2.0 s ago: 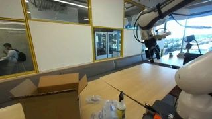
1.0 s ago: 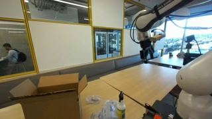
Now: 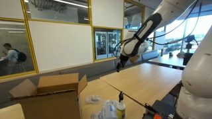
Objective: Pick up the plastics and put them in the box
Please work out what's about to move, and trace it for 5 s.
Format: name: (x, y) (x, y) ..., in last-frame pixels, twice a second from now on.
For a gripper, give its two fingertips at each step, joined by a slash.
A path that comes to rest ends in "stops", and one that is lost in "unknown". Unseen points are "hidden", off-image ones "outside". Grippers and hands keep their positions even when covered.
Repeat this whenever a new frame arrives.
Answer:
small clear air pillow: (94, 99) (94, 99) (94, 99) (93, 99) (93, 99) (92, 99) (90, 99) (87, 100) (86, 100) (89, 94) (93, 87)
gripper: (122, 67)/(118, 72) (110, 77)/(106, 83) (97, 76)/(95, 81) (98, 85)/(98, 90) (102, 97)/(103, 102) (99, 97)/(101, 102) (96, 95)/(97, 100) (93, 97)/(94, 101) (93, 99)/(93, 101) (96, 98)/(96, 99) (100, 89)/(100, 89)

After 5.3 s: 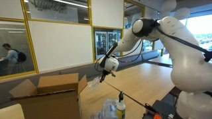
small clear air pillow: (95, 83) (92, 74) (88, 66) (77, 67) (70, 75) (65, 86) hidden hidden hidden hidden hidden
gripper: (101, 82)/(101, 83) (99, 70)/(99, 70) (95, 63)/(95, 63) (85, 63)/(85, 64) (75, 68)/(75, 68) (72, 77)/(71, 78) (76, 82)/(74, 86) (81, 74)/(78, 79) (92, 68)/(88, 73) (100, 74)/(96, 79) (104, 86)/(100, 92)

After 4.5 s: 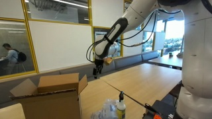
large air pillow strip: (105, 113) (105, 113) (105, 113) (105, 113) (105, 113) (105, 114) (105, 114) (107, 114) (109, 111) (110, 97) (109, 82)
spray bottle with yellow label: (121, 107) (121, 107) (121, 107) (121, 107) (121, 107) (121, 107) (121, 107) (122, 107) (126, 106) stops
gripper: (100, 73)/(96, 78) (103, 85)/(100, 91) (109, 94)/(105, 101) (111, 101)/(104, 107) (112, 108)/(103, 115) (108, 110)/(98, 117) (110, 113)/outside (112, 116)/outside (110, 117)/outside (109, 103)/(108, 104) (109, 83)/(108, 84)

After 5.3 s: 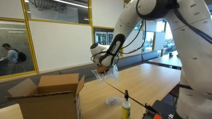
large air pillow strip: (106, 73) (96, 68) (85, 62) (71, 60) (57, 65) (50, 76) (62, 87) (68, 90) hidden hidden (89, 81)
open cardboard box: (48, 101) (48, 101) (48, 101) (48, 101) (48, 101) (49, 101) (51, 100) (60, 98) (73, 95) (81, 93) (84, 91)
gripper: (106, 74)/(105, 75) (98, 67)/(96, 68) (88, 60)/(86, 61) (72, 58)/(71, 59) (60, 65)/(58, 65) (53, 76)/(51, 76) (66, 89)/(65, 89) (74, 94)/(72, 94) (84, 94)/(83, 95) (94, 93)/(93, 94) (96, 86)/(91, 88)

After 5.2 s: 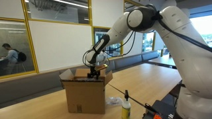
gripper: (97, 80)/(91, 83) (103, 70)/(96, 72) (113, 64)/(107, 67) (123, 65)/(117, 69) (124, 73)/(119, 77) (121, 85)/(117, 90) (119, 95)/(115, 100) (120, 95)/(118, 100) (119, 96)/(117, 101) (119, 97)/(117, 102) (117, 98)/(116, 102)

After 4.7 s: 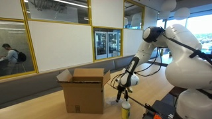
small clear air pillow: (113, 100) (112, 99) (111, 97) (110, 87) (115, 72) (111, 65) (103, 63) (94, 65) (88, 74) (87, 81) hidden
gripper: (118, 97)/(117, 102) (116, 99)/(116, 103) (114, 98)/(114, 99) (113, 88)/(113, 89) (118, 73)/(117, 74) (115, 66)/(114, 67) (106, 64)/(106, 64) (98, 66)/(97, 66) (90, 76)/(90, 77) (92, 82)/(88, 83) (95, 81)/(90, 84)

